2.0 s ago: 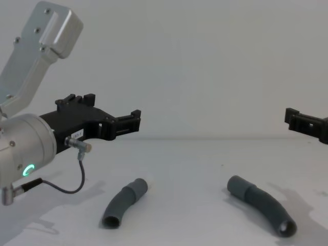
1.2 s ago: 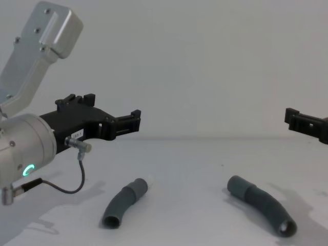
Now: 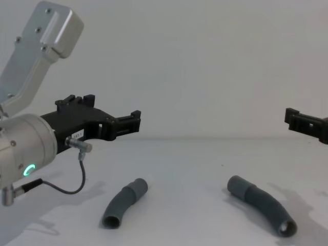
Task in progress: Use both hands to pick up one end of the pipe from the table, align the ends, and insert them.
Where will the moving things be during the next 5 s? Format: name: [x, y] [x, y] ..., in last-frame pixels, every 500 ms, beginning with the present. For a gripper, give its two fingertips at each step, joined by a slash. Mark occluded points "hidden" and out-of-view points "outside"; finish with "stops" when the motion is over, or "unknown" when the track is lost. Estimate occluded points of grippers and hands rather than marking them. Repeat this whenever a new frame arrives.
left gripper: [91, 100]/[137, 119] [84, 118]/[130, 134] [77, 136]/[124, 149] [73, 152]/[120, 163] [82, 161]/[127, 174] [94, 169]/[138, 183] [107, 176]/[149, 189] [114, 181]/[155, 193] [121, 186]/[162, 199] [123, 194]/[155, 203] [126, 196]/[149, 204]

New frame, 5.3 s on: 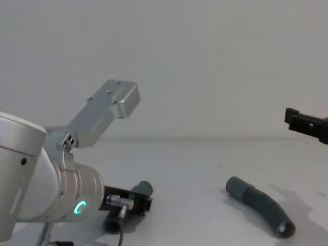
gray hose with white connector: [130, 203] [134, 191] [138, 178] [137, 159] [128, 144] [90, 148] [60, 150] [54, 154] [65, 159] [79, 159] [89, 160]
left gripper: [128, 197]/[145, 204] [134, 184]/[149, 191] [140, 171]/[154, 177] [140, 152]/[154, 161] [132, 136]/[145, 150] [95, 139]/[107, 157] [66, 140]/[75, 161] [61, 144]/[68, 165] [73, 149]/[80, 169] [86, 150]/[95, 170] [96, 149]/[104, 169]

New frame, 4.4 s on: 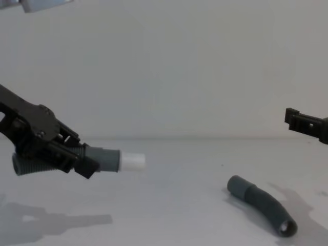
gray hose with white connector: [77, 159] [87, 160] [97, 160] [100, 160] stops
gray hose with open socket: [263, 203] [263, 203] [263, 203] [263, 203] [263, 203] [263, 203] [268, 202] [271, 200] [268, 188] [261, 170] [254, 154]
left gripper: [85, 150]/[93, 170] [94, 149]/[102, 169] [103, 149]/[112, 169] [106, 149]/[115, 169] stops
right gripper: [288, 116]/[327, 105] [286, 121]/[327, 109] [285, 125]/[327, 113] [268, 152]/[310, 139] [255, 179]/[294, 165] [251, 199]/[288, 183] [257, 204]/[283, 192] [262, 203]/[281, 193] [258, 192]/[272, 182] [249, 174]/[260, 161] [240, 159]/[248, 143]

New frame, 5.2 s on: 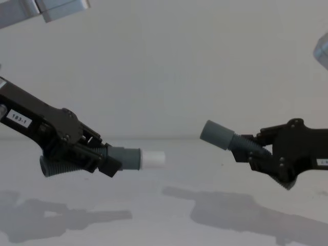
gray hose with open socket: [251, 150] [243, 149] [238, 158] [233, 161] [232, 164] [235, 165] [232, 171] [228, 169] [224, 172] [218, 170] [216, 167]
right gripper: [236, 156]/[244, 139] [231, 159]/[234, 137] [228, 171]/[227, 145] [224, 173]/[221, 146] [222, 174]/[219, 148] [225, 175]/[222, 150] [222, 179]/[219, 155] [219, 178]/[216, 155] [216, 180]/[213, 157] [210, 179]/[208, 156] [207, 176]/[206, 153]

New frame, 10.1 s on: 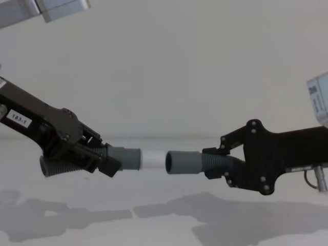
gray hose with open socket: [215, 165] [215, 165] [213, 165] [212, 164] [211, 161] [213, 162] [214, 164] [211, 164] [205, 163] [201, 161] [197, 157]
right gripper: [207, 174]/[204, 152] [206, 175]/[204, 152] [204, 175]/[202, 152] [202, 174]/[200, 151] [202, 171]/[200, 148] [203, 172]/[201, 149] [204, 174]/[202, 151] [201, 174]/[199, 151] [196, 174]/[193, 151] [192, 171]/[189, 148] [188, 167]/[186, 144]

